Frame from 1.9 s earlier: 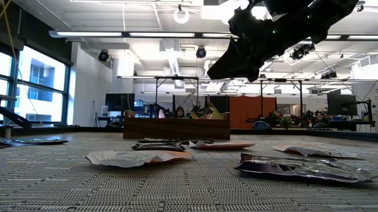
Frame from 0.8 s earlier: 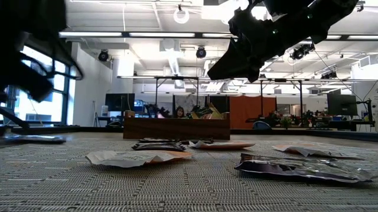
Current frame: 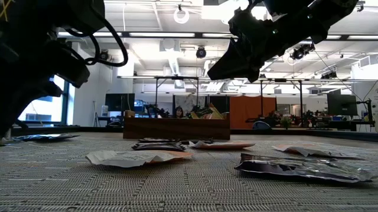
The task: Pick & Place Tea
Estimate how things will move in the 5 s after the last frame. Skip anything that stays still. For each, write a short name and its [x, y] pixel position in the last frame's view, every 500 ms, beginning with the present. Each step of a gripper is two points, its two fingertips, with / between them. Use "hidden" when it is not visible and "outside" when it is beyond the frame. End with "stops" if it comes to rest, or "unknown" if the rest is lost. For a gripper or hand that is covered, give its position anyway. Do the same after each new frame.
yellow-orange tea packet: [1, 144] [3, 144] [3, 144] [2, 142] [86, 94] [182, 68] [206, 105] [210, 112] [212, 117] stops
dark foil tea packet: [46, 138] [42, 136] [37, 137] [37, 139] [41, 139] stops
robot's left gripper: outside [11, 142]/outside outside outside [82, 83]/[82, 83] [185, 60]/[185, 60] [207, 94]/[207, 94] [209, 104]/[209, 104] [204, 102]/[207, 107] [179, 73]/[181, 76] [123, 55]/[124, 56]
robot's right gripper: [208, 76]/[209, 78] [208, 76]/[209, 78] [208, 76]/[209, 78] [208, 76]/[209, 78] [207, 74]/[208, 77] [233, 98]/[235, 98] [264, 103]/[267, 102] [268, 104]/[271, 103] [263, 102]/[266, 101] [251, 95]/[254, 95] [241, 88]/[242, 88]

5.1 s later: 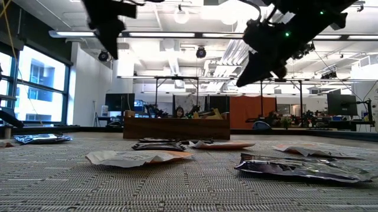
dark foil tea packet: [197, 141] [197, 141] [197, 141] [197, 141] [196, 138] [198, 139] [202, 141] [203, 141] [187, 119] [159, 83] [139, 108]
robot's left gripper: [116, 58]/[116, 59] [106, 76]/[106, 75] [104, 91]/[104, 90] [105, 90]/[105, 90] [105, 90]/[105, 90] [105, 90]/[105, 89] [107, 89]/[107, 89] [107, 88]/[107, 88] [107, 88]/[107, 88] [109, 86]/[109, 86] [110, 85]/[110, 85]
robot's right gripper: [236, 86]/[236, 86] [192, 70]/[192, 70] [194, 123]/[197, 122] [202, 151]/[205, 148] [207, 155]/[207, 155] [187, 107]/[187, 107] [191, 122]/[192, 121] [203, 150]/[205, 146] [204, 142]/[204, 142] [159, 61]/[159, 61] [143, 98]/[143, 98]

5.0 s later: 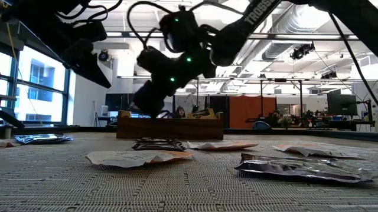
dark foil tea packet: [43, 139] [43, 139] [43, 139] [43, 139] [43, 139] [43, 139] [43, 139] [46, 137] [47, 137] [52, 138] [52, 138]
robot's left gripper: [110, 85]/[110, 85] [109, 86]/[109, 86] [109, 86]/[109, 86] [110, 86]/[110, 86] [92, 98]/[92, 97] [62, 111]/[58, 106] [51, 130]/[47, 129] [56, 140]/[53, 141] [68, 133]/[68, 133] [74, 126]/[74, 126] [83, 126]/[78, 127]
robot's right gripper: [143, 98]/[143, 98] [140, 108]/[142, 106] [140, 78]/[145, 72] [148, 63]/[152, 63] [154, 86]/[158, 86] stops

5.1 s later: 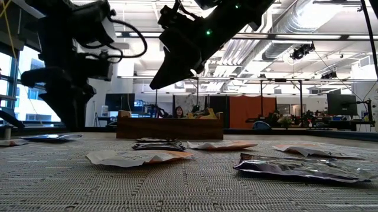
dark foil tea packet: [52, 138] [52, 137] [106, 122] [132, 107] [139, 106] [137, 110] [138, 113] [139, 116] [139, 118] stops
robot's left gripper: [82, 130]/[75, 131] [72, 145]/[68, 147] [112, 118]/[112, 118] [147, 82]/[147, 82] [145, 101]/[145, 101] [145, 108]/[145, 108] [150, 105]/[148, 112] [134, 85]/[134, 91] [112, 65]/[113, 67] [128, 70]/[128, 70] [125, 81]/[124, 82]
robot's right gripper: [152, 86]/[156, 86] [152, 86]/[156, 86] [152, 86]/[156, 86] [152, 87]/[156, 86] [152, 88]/[156, 88] [154, 90]/[157, 90] [153, 89]/[157, 89] [153, 89]/[157, 89] [157, 98]/[161, 99] [156, 96]/[159, 97] [219, 103]/[214, 109]

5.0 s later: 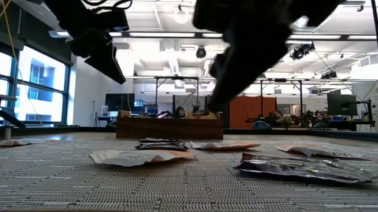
purple foil tea packet: [301, 168] [301, 167] [302, 166] [293, 157] [249, 119] [167, 76] [168, 82] [166, 84] [159, 85] [147, 79] [132, 53]
robot's left gripper: [125, 81]/[124, 82] [125, 80]/[125, 81] [126, 80]/[125, 81] [126, 79]/[125, 81] [131, 76]/[130, 76] [146, 73]/[145, 70] [154, 79]/[154, 75] [159, 75]/[159, 70] [158, 74]/[158, 73] [147, 77]/[147, 77] [118, 45]/[118, 45]
robot's right gripper: [219, 103]/[214, 109] [294, 116]/[280, 129] [315, 167]/[290, 162] [315, 187]/[305, 184] [249, 114]/[248, 114] [173, 70]/[172, 70] [178, 79]/[178, 79] [169, 73]/[169, 73] [165, 71]/[164, 68] [171, 67]/[172, 63] [160, 57]/[162, 59]

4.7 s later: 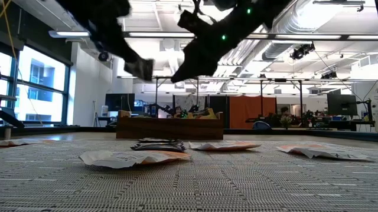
purple foil tea packet: [139, 68] [128, 42] [129, 48] [129, 49] [129, 65] [129, 76] [130, 83] [131, 90] [132, 93] [131, 92] [127, 90]
robot's left gripper: [136, 61]/[136, 60] [118, 39]/[118, 39] [121, 44]/[121, 44] [121, 43]/[121, 43] [121, 56]/[120, 54] [120, 60]/[119, 54] [127, 47]/[126, 38] [131, 64]/[129, 60] [137, 76]/[135, 72] [136, 75]/[136, 75] [132, 74]/[132, 74]
robot's right gripper: [172, 80]/[174, 78] [157, 47]/[159, 50] [137, 40]/[140, 48] [138, 46]/[139, 48] [139, 50]/[139, 50] [143, 71]/[143, 71] [144, 76]/[144, 76] [145, 80]/[145, 80] [146, 83]/[146, 83] [146, 83]/[146, 83] [149, 89]/[150, 90]

